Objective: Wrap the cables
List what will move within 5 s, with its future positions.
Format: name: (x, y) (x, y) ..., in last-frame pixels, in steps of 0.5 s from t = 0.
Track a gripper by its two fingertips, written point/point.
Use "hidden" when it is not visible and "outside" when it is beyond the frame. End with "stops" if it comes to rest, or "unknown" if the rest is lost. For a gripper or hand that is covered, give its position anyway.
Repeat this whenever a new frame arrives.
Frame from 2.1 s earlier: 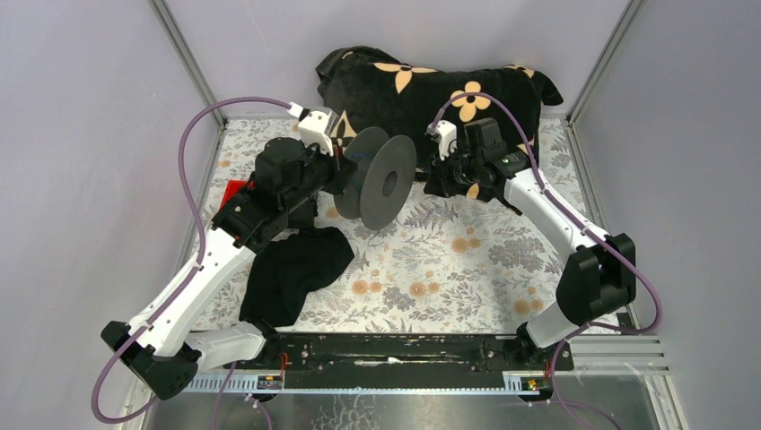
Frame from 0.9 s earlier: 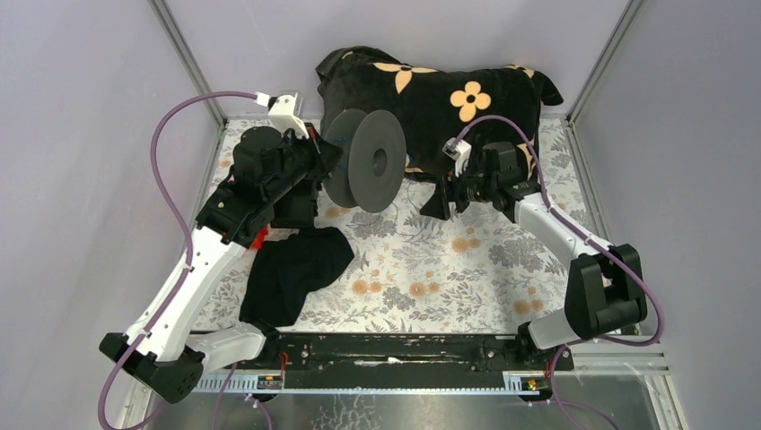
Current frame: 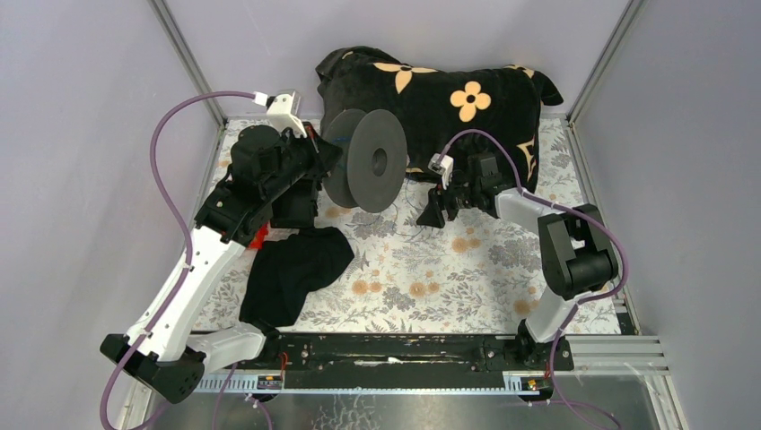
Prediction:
dark grey spool: (364, 160) (359, 154) (347, 147) (340, 146) (341, 157) (345, 173) (353, 186) (364, 195) (369, 204) (372, 189) (364, 180)
thin blue cable: (380, 185) (380, 202) (375, 217) (371, 225) (370, 229) (375, 212) (380, 198) (378, 190) (376, 190) (380, 188) (394, 221)
robot's left gripper: (342, 148)/(342, 148) (336, 144)/(336, 144) (327, 140)/(327, 140) (317, 138)/(317, 138) (320, 147)/(320, 147) (329, 162)/(329, 162) (339, 172)/(339, 172) (350, 183)/(350, 183) (357, 189)/(357, 189) (356, 178)/(356, 178) (345, 167)/(345, 167)
robot's right gripper: (417, 222)/(424, 210) (421, 226)/(421, 226) (402, 255)/(402, 255) (383, 272)/(383, 272) (380, 240)/(380, 240) (391, 205)/(391, 205) (399, 180)/(399, 180) (405, 152)/(405, 152) (430, 136)/(430, 136) (435, 168)/(435, 168) (419, 200)/(420, 199)

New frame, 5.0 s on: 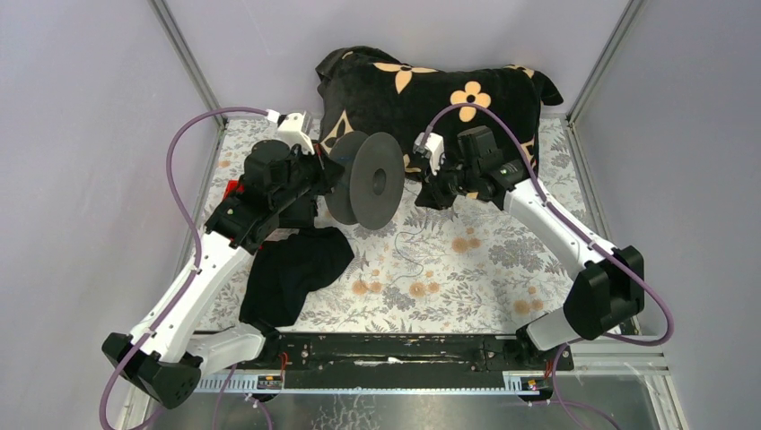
dark grey spool: (364, 179) (360, 170) (357, 163) (353, 159) (353, 158) (359, 162) (358, 159) (345, 147) (329, 143) (318, 141) (315, 146)
thin blue cable: (395, 223) (385, 200) (378, 187) (375, 181) (372, 176) (369, 171) (367, 168) (362, 165) (357, 173) (351, 183) (344, 182)
robot's left gripper: (344, 166)/(344, 166) (341, 160)/(341, 160) (336, 154)/(336, 154) (330, 152)/(330, 152) (330, 152)/(330, 152) (335, 154)/(335, 154) (335, 152)/(335, 152) (320, 142)/(320, 142) (303, 138)/(303, 138) (295, 137)/(295, 137) (295, 139)/(295, 139)
robot's right gripper: (416, 203)/(418, 200) (414, 217)/(416, 212) (412, 219)/(414, 213) (412, 220)/(415, 211) (411, 210)/(423, 198) (398, 212)/(410, 204) (393, 212)/(401, 207) (402, 221)/(402, 221) (413, 239)/(413, 239) (399, 267)/(399, 267) (381, 249)/(381, 249)

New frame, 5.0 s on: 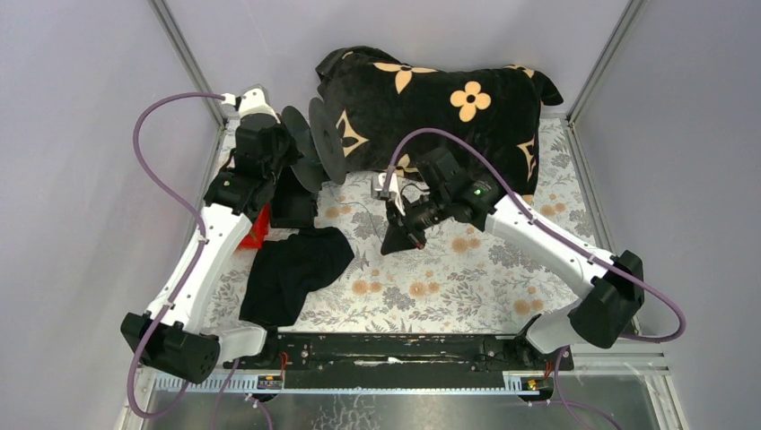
dark grey spool: (313, 145) (335, 167) (349, 189) (360, 204) (368, 213) (371, 204) (368, 186) (365, 175) (366, 173) (372, 176) (376, 178)
thin blue cable: (342, 183) (354, 180) (355, 186) (365, 196) (371, 202) (374, 199) (373, 187) (371, 179) stops
robot's left gripper: (294, 139)/(294, 139) (318, 153)/(318, 153) (338, 176)/(338, 176) (352, 191)/(352, 191) (360, 197)/(360, 197) (360, 187)/(360, 187) (352, 172)/(352, 172) (345, 159)/(345, 159) (343, 158)/(343, 158) (350, 160)/(350, 160) (353, 162)/(353, 162)
robot's right gripper: (382, 252)/(382, 252) (383, 207)/(383, 207) (390, 178)/(390, 178) (406, 154)/(406, 154) (424, 154)/(424, 154) (424, 192)/(424, 192) (411, 215)/(411, 214) (408, 222)/(409, 219) (418, 208)/(422, 202) (409, 196)/(419, 190) (400, 194)/(409, 187)

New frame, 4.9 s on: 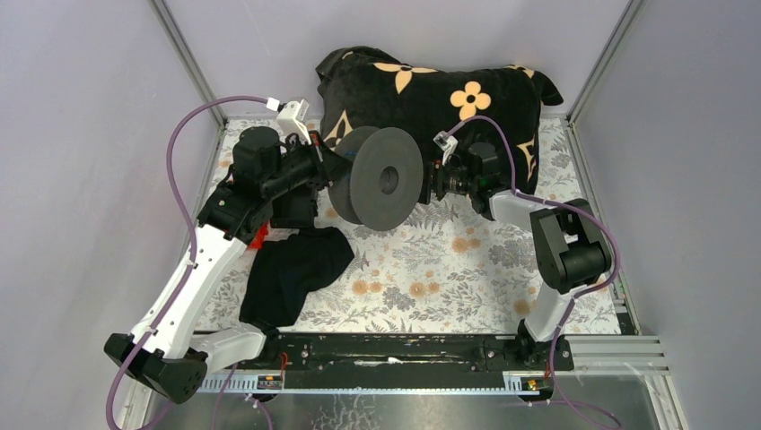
dark grey spool: (376, 178) (376, 178) (360, 163) (339, 150) (331, 154) (338, 170) (352, 187) (363, 200) (370, 210) (373, 216) (375, 220)
thin blue cable: (375, 177) (375, 177) (366, 169) (355, 175) (352, 190) (350, 188) (355, 190) (364, 199) (369, 207) (372, 213) (374, 216)
robot's left gripper: (353, 162)/(353, 162) (354, 162)/(354, 162) (340, 153)/(340, 153) (316, 142)/(316, 142) (309, 145)/(309, 145) (322, 159)/(322, 159) (345, 179)/(345, 179) (354, 189)/(354, 189) (361, 197)/(361, 197) (366, 202)/(366, 202) (368, 204)/(368, 204)
robot's right gripper: (401, 194)/(410, 187) (400, 191)/(402, 189) (406, 200)/(406, 200) (395, 244)/(395, 244) (378, 262)/(378, 262) (369, 234)/(369, 234) (375, 197)/(375, 197) (385, 185)/(385, 185) (397, 179)/(397, 179) (408, 182)/(408, 182) (414, 181)/(414, 181)

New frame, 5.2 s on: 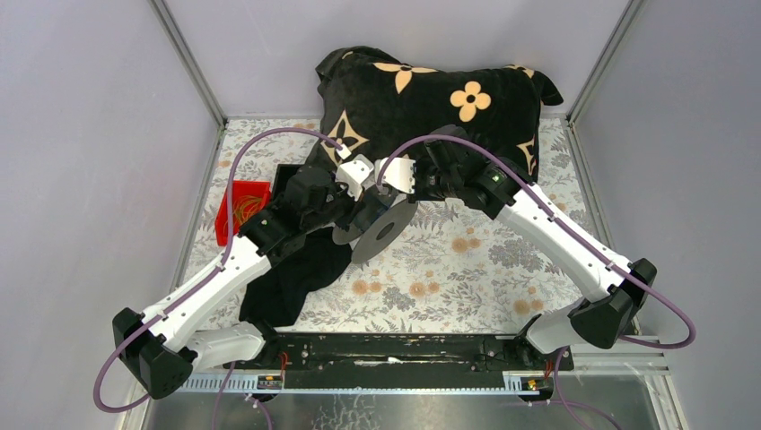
dark grey spool: (376, 221) (377, 223) (378, 226) (381, 233) (384, 239) (387, 240) (383, 234) (377, 225) (371, 212) (377, 216) (408, 238)
thin blue cable: (375, 217) (375, 220) (377, 223) (380, 230) (384, 236) (387, 238) (383, 232) (377, 223) (370, 211) (375, 215) (408, 238)
robot's left gripper: (368, 204)/(368, 204) (372, 208)/(372, 208) (368, 210)/(368, 210) (370, 213)/(370, 213) (371, 217)/(371, 217) (377, 217)/(377, 217) (372, 212)/(372, 212) (367, 207)/(367, 207) (360, 195)/(360, 195) (365, 197)/(365, 197) (396, 218)/(396, 218)
robot's right gripper: (416, 181)/(416, 181) (417, 182)/(417, 182) (415, 196)/(415, 196) (410, 208)/(410, 208) (409, 224)/(409, 222) (406, 240)/(406, 237) (414, 231)/(414, 220) (428, 223)/(432, 207) (436, 206)/(446, 190) (438, 197)/(456, 181) (456, 203)/(478, 190)

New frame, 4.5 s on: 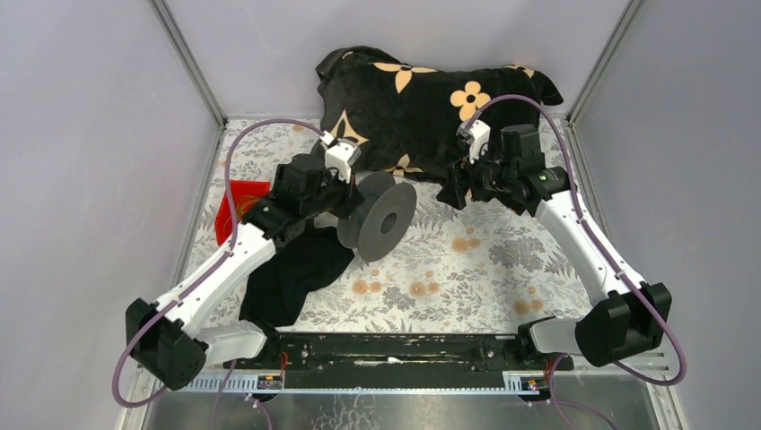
dark grey spool: (377, 216) (410, 240) (422, 235) (424, 236) (423, 240) (420, 239) (417, 240) (418, 244) stops
thin blue cable: (376, 215) (410, 240) (422, 235) (424, 236) (423, 240) (420, 239) (417, 240) (418, 244) stops
robot's left gripper: (366, 198)/(366, 198) (397, 218)/(397, 218) (407, 213)/(407, 213) (407, 222)/(408, 222) (405, 225)/(408, 224) (400, 225)/(404, 222) (393, 227)/(399, 224) (383, 231)/(390, 228) (369, 219)/(383, 216) (334, 167)/(361, 169) (284, 146)/(320, 152)
robot's right gripper: (438, 197)/(457, 181) (457, 202)/(479, 190) (459, 204)/(481, 192) (457, 208)/(479, 195) (457, 209)/(478, 196) (456, 210)/(477, 198) (456, 210)/(477, 198) (456, 210)/(477, 198) (459, 208)/(485, 194) (481, 189)/(513, 180) (486, 172)/(521, 164)

